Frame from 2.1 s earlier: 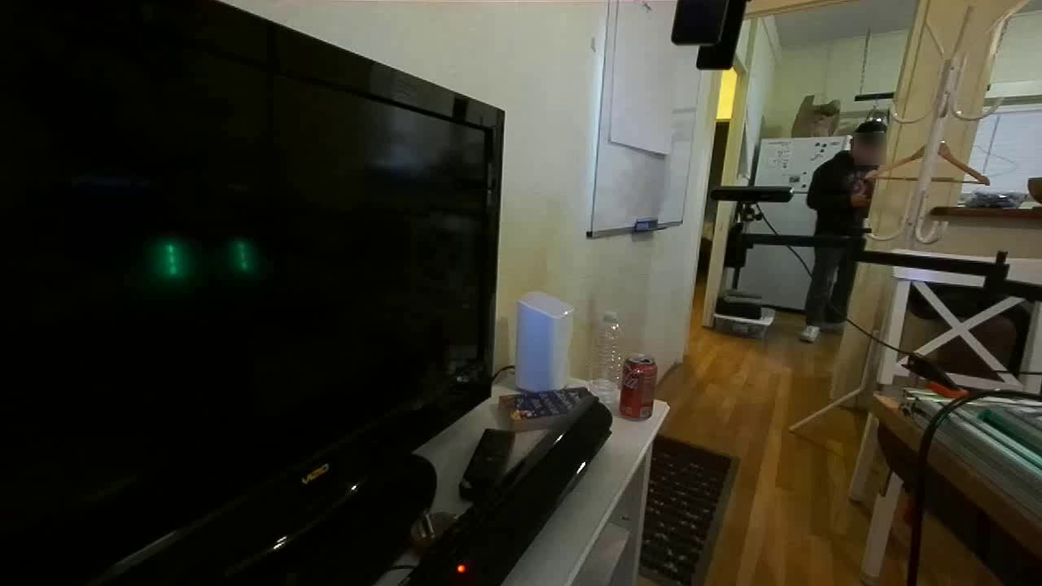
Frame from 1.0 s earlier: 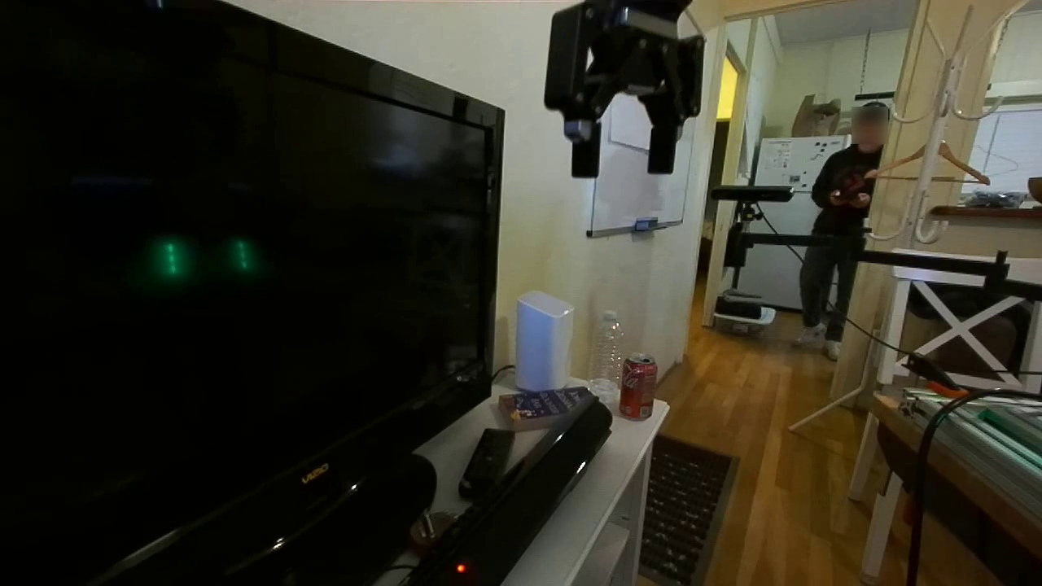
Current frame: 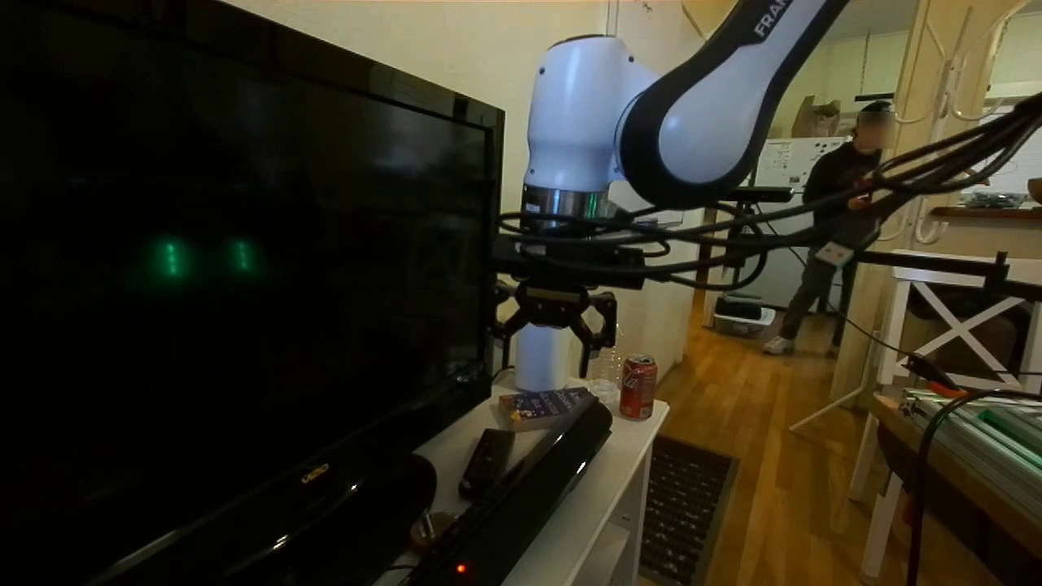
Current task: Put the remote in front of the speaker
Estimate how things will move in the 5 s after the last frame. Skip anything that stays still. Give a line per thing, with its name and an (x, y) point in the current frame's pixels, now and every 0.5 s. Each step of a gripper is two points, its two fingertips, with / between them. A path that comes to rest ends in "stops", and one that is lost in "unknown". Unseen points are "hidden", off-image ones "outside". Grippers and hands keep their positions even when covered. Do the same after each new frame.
gripper: (578, 373)/(508, 364) (579, 382)/(510, 373) (554, 383)/(494, 373) (534, 408)/(478, 399) (522, 427)/(469, 414) (515, 441)/(469, 427) (507, 449)/(469, 437) (506, 449)/(465, 438) (502, 449)/(458, 440) stops

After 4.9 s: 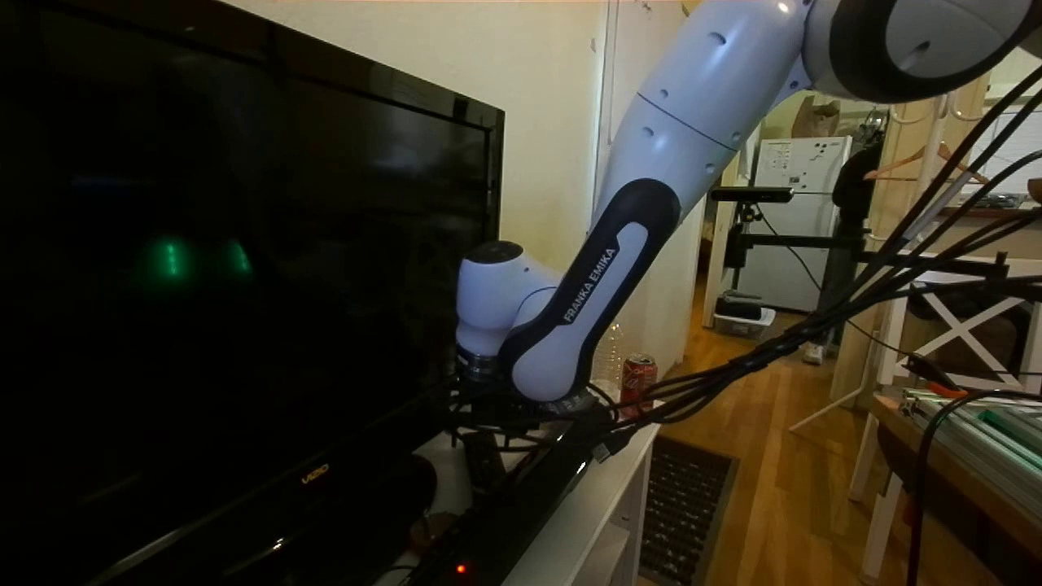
black remote control: (485, 464) (485, 465) (485, 465) (484, 470) (485, 442) (495, 413) (525, 405) (584, 433) (623, 479) (619, 517) (602, 524)
gripper: (505, 446)/(458, 442) (509, 452)/(460, 453) (511, 463)/(465, 468) (501, 463)/(467, 466) (511, 442)/(479, 440) (520, 419)/(490, 411) (547, 406)/(516, 394) (621, 441)/(582, 428) (651, 489)/(610, 472) (647, 525)/(606, 505) (631, 532)/(591, 512)

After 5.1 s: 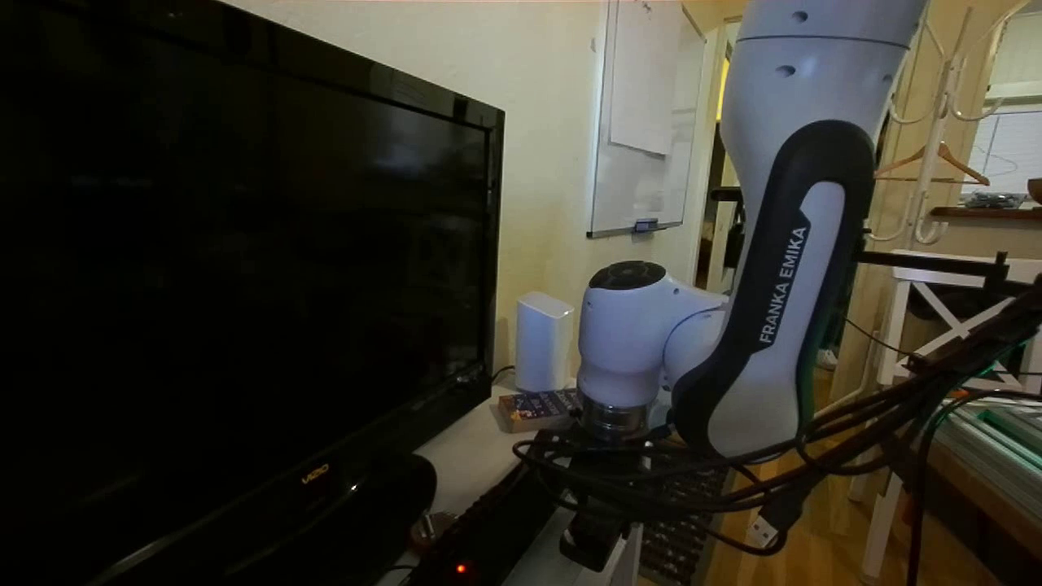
black remote control: (597, 526) (588, 525) (579, 524) (573, 521) (570, 514) (571, 503) (571, 493) stops
long black soundbar speaker: (513, 506) (505, 504) (498, 502) (490, 499) (485, 498) (480, 498) stops
gripper: (624, 532)/(584, 513) (615, 535)/(575, 518) (604, 530)/(566, 513) (599, 527)/(561, 510) (587, 521)/(550, 504) (587, 512)/(551, 497) (595, 498)/(561, 483) (607, 498)/(562, 480) (614, 497)/(562, 476) (606, 476)/(555, 448) (640, 447)/(586, 411)

